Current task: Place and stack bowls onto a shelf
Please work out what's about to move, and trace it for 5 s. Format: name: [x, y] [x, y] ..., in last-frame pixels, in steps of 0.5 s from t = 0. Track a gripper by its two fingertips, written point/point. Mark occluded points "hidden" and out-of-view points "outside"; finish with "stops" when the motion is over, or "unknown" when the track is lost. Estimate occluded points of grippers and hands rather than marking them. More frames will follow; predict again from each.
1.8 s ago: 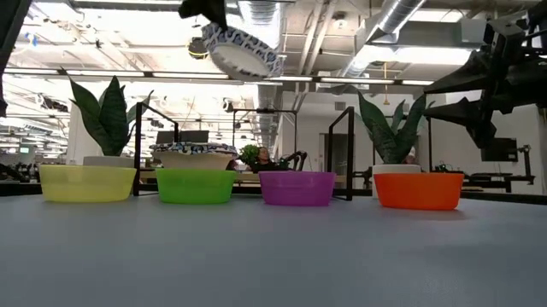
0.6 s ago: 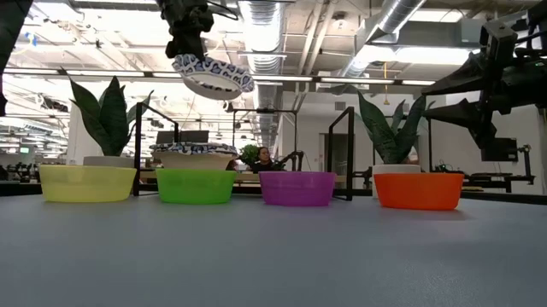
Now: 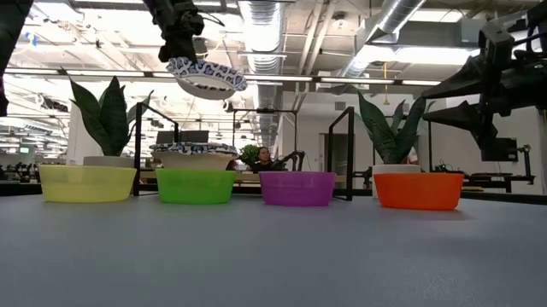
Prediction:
blue patterned paper bowl: [207, 78] [202, 92] [201, 90] [201, 90] [201, 90] [200, 95] [200, 99] [200, 105] [200, 119] [198, 127] [195, 134]
robot's left gripper: [197, 63]/[197, 63] [193, 77]/[193, 77] [192, 77]/[192, 77] [192, 76]/[193, 76] [192, 76]/[192, 76] [188, 76]/[188, 75] [189, 76]/[189, 76] [196, 90]/[196, 90] [198, 104]/[198, 104] [195, 113]/[195, 113] [192, 122]/[193, 121]

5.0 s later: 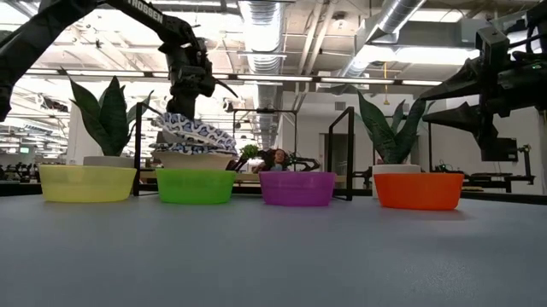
blue patterned paper bowl: [195, 135] [194, 146] stops
yellow bowl: [87, 183] [87, 183] [87, 183] [87, 183] [87, 183] [87, 183] [87, 183] [87, 183] [87, 173] [133, 140] [231, 94]
robot's left gripper: [192, 122]/[193, 120] [196, 121]/[199, 115] [234, 72]/[237, 61] [268, 23]/[266, 6] [281, 4]/outside [244, 26]/[244, 6] [152, 88]/[153, 76] [84, 174]/[90, 172] [86, 200]/[86, 200] [151, 105]/[151, 105] [255, 67]/[255, 67]
robot's right gripper: [421, 98]/[423, 120] [421, 98]/[423, 120] [421, 86]/[421, 108] [415, 56]/[417, 77] [404, 82]/[413, 94] [408, 112]/[419, 122] [407, 120]/[418, 128] [401, 115]/[412, 125] stops

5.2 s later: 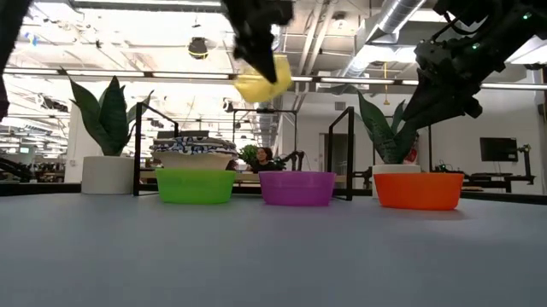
yellow bowl: [263, 78] [286, 138] [285, 162] stops
purple bowl: [297, 188] [297, 188] [297, 188] [297, 188] [297, 188] [297, 188] [288, 175] [279, 134] [278, 103] [277, 91] [281, 115]
robot's left gripper: [276, 83]/[276, 83] [297, 149]/[297, 149] [293, 166]/[293, 166] [289, 131]/[291, 130] [311, 110]/[303, 103] [290, 167]/[284, 165] [276, 204]/[274, 205] [281, 141]/[281, 141] [303, 77]/[303, 77] [291, 95]/[291, 95] [296, 127]/[296, 127]
robot's right gripper: [402, 116]/[413, 125] [402, 116]/[413, 125] [402, 116]/[413, 125] [402, 116]/[413, 126] [408, 122]/[419, 131] stops

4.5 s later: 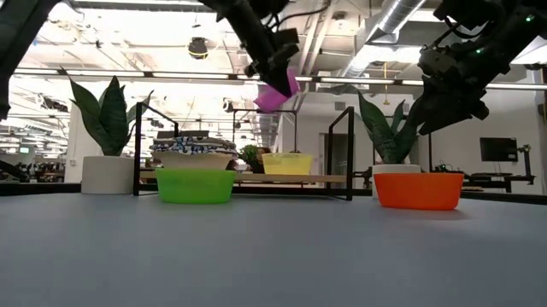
purple bowl: [277, 91] [281, 115] [285, 138] [284, 148] [283, 147] [284, 152] [285, 156] [286, 160] stops
robot's left gripper: [291, 95]/[291, 95] [296, 127]/[296, 127] [297, 143]/[297, 143] [295, 154]/[295, 154] [294, 153]/[294, 153] [294, 152]/[297, 154] [295, 151]/[299, 153] [303, 133]/[306, 133] [317, 113]/[318, 106] [246, 113]/[240, 105] [233, 80]/[230, 74]

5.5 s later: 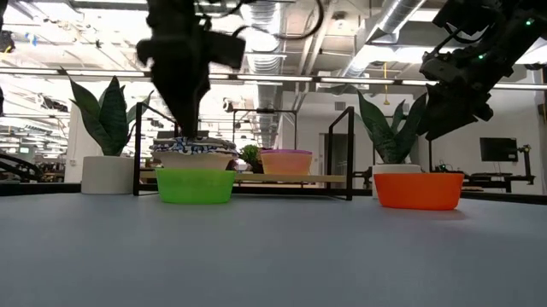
green bowl: [196, 186] [192, 178] [206, 149] [274, 65] [281, 94] [282, 115] [283, 135] [284, 149] [283, 152] [283, 156] [283, 157]
robot's left gripper: [196, 139]/[193, 139] [181, 192]/[179, 194] [208, 147]/[208, 147] [286, 61]/[286, 61] [292, 101]/[292, 101] [300, 130]/[300, 130] [294, 144]/[294, 144] [295, 146]/[295, 146] [296, 138]/[300, 139] [349, 96]/[346, 96] [391, 122]/[387, 126]

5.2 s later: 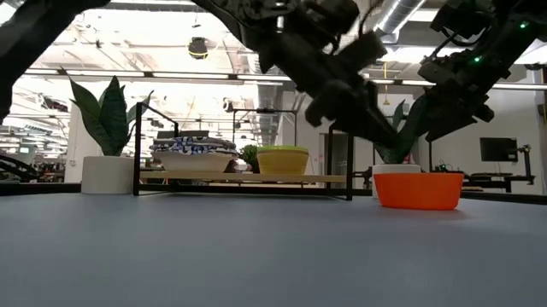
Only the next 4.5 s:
orange bowl: [418, 191] [407, 187] [394, 179] [380, 160] [355, 129] [314, 99] [285, 116] [285, 123] [285, 130] [285, 131]
robot's left gripper: [399, 138]/[396, 143] [414, 179]/[411, 184] [395, 193]/[395, 193] [371, 173]/[371, 173] [349, 130]/[349, 130] [318, 86]/[318, 86] [288, 124]/[288, 124] [298, 128]/[298, 128] stops

